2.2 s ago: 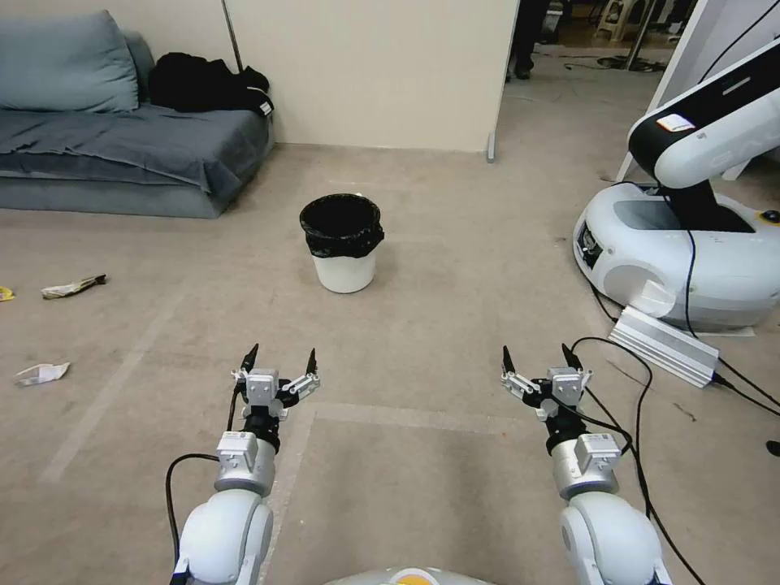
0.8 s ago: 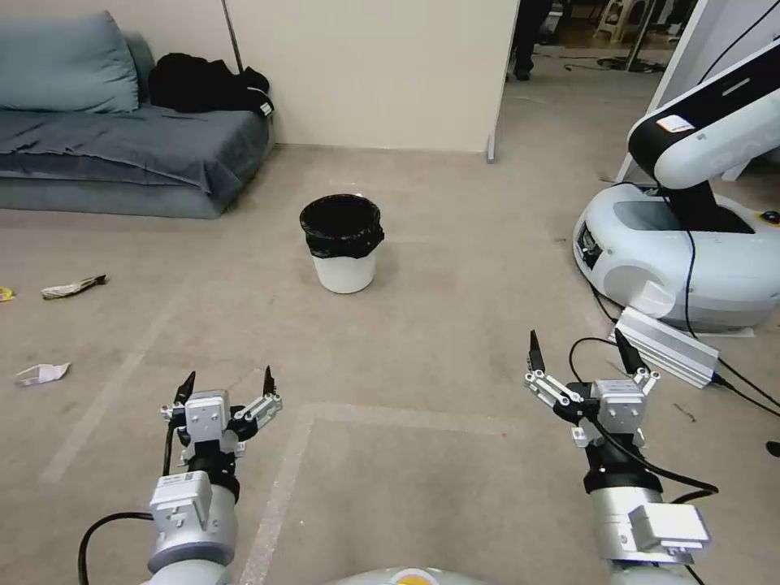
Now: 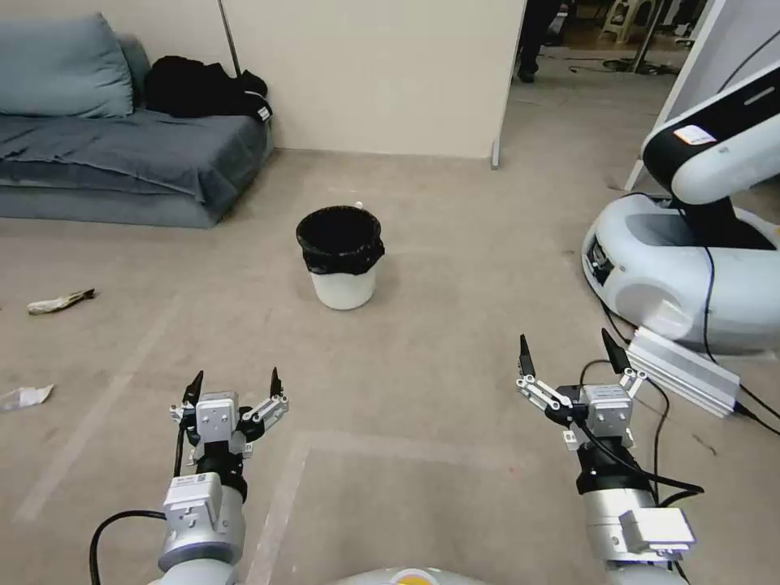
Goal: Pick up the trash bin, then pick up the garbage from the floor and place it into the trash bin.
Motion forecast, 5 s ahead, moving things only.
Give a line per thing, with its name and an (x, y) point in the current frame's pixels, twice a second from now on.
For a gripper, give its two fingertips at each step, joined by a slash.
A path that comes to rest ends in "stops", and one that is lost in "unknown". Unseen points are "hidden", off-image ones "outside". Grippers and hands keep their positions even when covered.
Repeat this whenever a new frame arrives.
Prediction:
white trash bin with black liner: (340, 257) (335, 285) (326, 319) (317, 366) (307, 421) (302, 455) stops
clear plastic bottle with green label: (352, 219) (349, 238) (344, 256) (339, 282) (335, 310) (333, 328) stops
robot's left gripper: (201, 375)/(273, 368) (200, 374)/(273, 367) (199, 371)/(272, 364) (201, 370)/(274, 364) (203, 372)/(276, 365) (204, 373)/(276, 366) (187, 390)/(260, 379) (191, 439)/(261, 430) (214, 459)/(280, 453) (204, 463)/(270, 450) (197, 454)/(259, 437)
robot's right gripper: (603, 333)/(524, 339) (598, 334)/(520, 340) (599, 331)/(520, 338) (597, 330)/(518, 337) (595, 331)/(517, 339) (593, 330)/(515, 338) (591, 330)/(513, 339) (589, 331)/(512, 340) (588, 326)/(509, 337) (588, 323)/(508, 335) (581, 322)/(502, 335)

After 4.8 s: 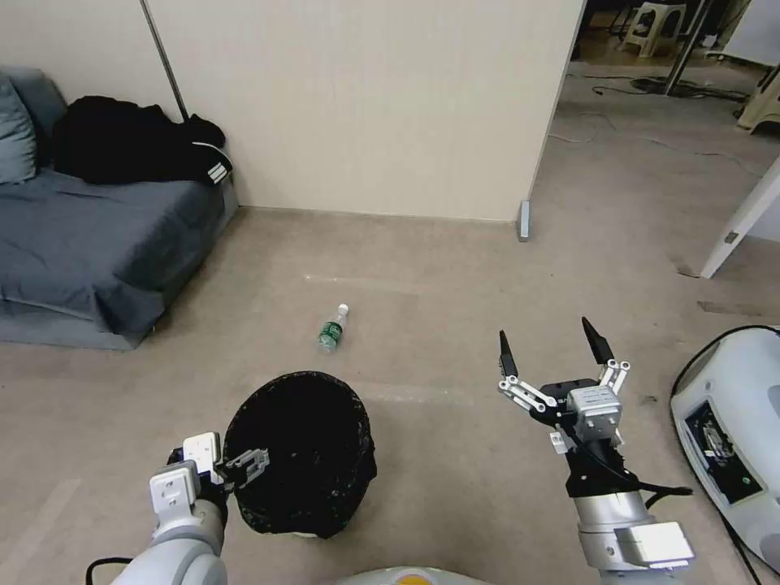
white trash bin with black liner: (301, 455) (301, 455) (302, 455) (309, 457) (309, 455) (299, 431) (292, 434) (294, 432) stops
clear plastic bottle with green label: (333, 328) (333, 328) (333, 328) (333, 328) (333, 328) (333, 328) (333, 328) (339, 327) (363, 324) (413, 323) (423, 323)
robot's left gripper: (193, 458)/(257, 439) (202, 455)/(263, 437) (224, 462)/(263, 449) (244, 456)/(251, 453) (248, 450)/(250, 450) (226, 403)/(227, 403) stops

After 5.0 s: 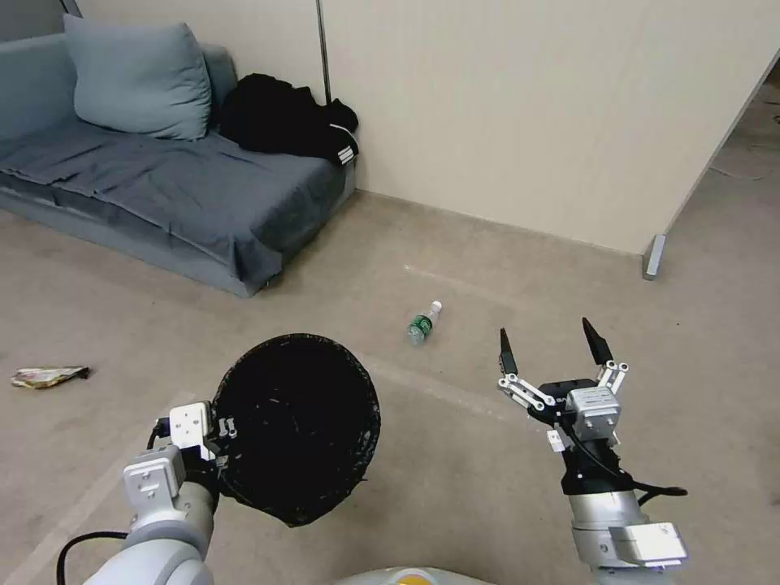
clear plastic bottle with green label: (423, 323) (424, 325) (425, 334) (429, 373) (430, 380) stops
robot's left gripper: (222, 403)/(223, 403) (221, 402)/(222, 402) (223, 401)/(224, 401) (222, 401)/(223, 401) (223, 400)/(224, 400) (218, 403)/(219, 402) (215, 397)/(217, 397) (216, 397)/(217, 396) (214, 396)/(215, 395) (211, 408)/(212, 408) (212, 415)/(213, 415)
robot's right gripper: (583, 323)/(504, 333) (583, 322)/(503, 333) (581, 323)/(502, 335) (581, 323)/(503, 334) (577, 322)/(498, 335) (576, 318)/(499, 330) (572, 315)/(497, 326) (571, 316)/(496, 328) (570, 312)/(496, 322) (537, 266)/(478, 272) (452, 278)/(406, 277)

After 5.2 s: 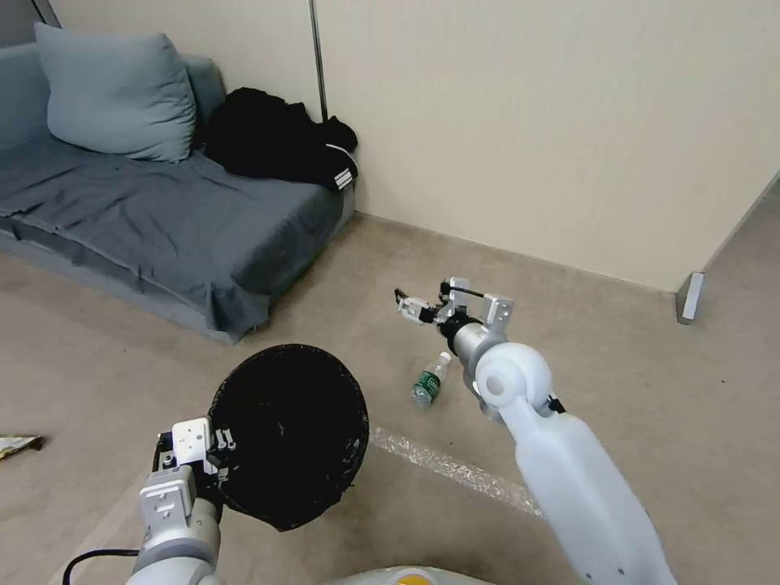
white trash bin with black liner: (289, 436) (292, 436) (295, 436) (295, 437) (295, 437) (295, 438) (295, 438) (296, 438) (299, 441) (303, 444) (309, 445)
clear plastic bottle with green label: (430, 380) (430, 380) (430, 380) (430, 380) (430, 380) (431, 380) (432, 380) (441, 373) (455, 315) (422, 317) (358, 379)
robot's left gripper: (215, 412)/(216, 412) (216, 411)/(217, 411) (222, 409)/(223, 409) (224, 411)/(225, 411) (220, 412)/(221, 411) (221, 411)/(222, 411) (222, 411)/(223, 411) (222, 411)/(223, 410) (226, 416)/(227, 416) (235, 419)/(236, 419) (243, 417)/(243, 417)
robot's right gripper: (441, 292)/(398, 287) (454, 329)/(414, 324) (465, 347)/(427, 340) (459, 359)/(422, 352) (457, 362)/(421, 356) (447, 370)/(413, 363) (445, 376)/(421, 371) (445, 370)/(434, 368) (464, 318)/(456, 317) (423, 220)/(412, 221) (334, 356)/(324, 369)

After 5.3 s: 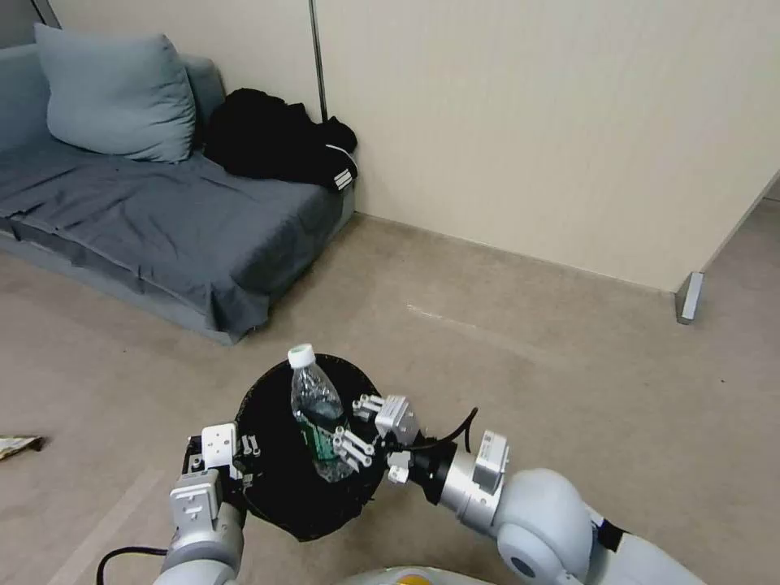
white trash bin with black liner: (312, 446) (327, 445) (328, 445) (322, 449) (312, 453) (302, 446) (303, 440) stops
clear plastic bottle with green label: (321, 416) (321, 427) hidden hidden hidden hidden (301, 444) (300, 443) stops
robot's left gripper: (241, 418)/(242, 418) (254, 416)/(254, 416) (257, 416)/(257, 416) (253, 419)/(253, 419) (244, 425)/(245, 425) (231, 416)/(231, 416) (233, 413)/(234, 412) (231, 412)/(232, 412) stops
robot's right gripper: (317, 398)/(307, 412) (318, 408)/(304, 426) (333, 400)/(295, 450) (328, 374)/(279, 445) (450, 256)/(381, 300) (499, 318)/(432, 336) (483, 329)/(420, 349) (483, 322)/(420, 343) stops

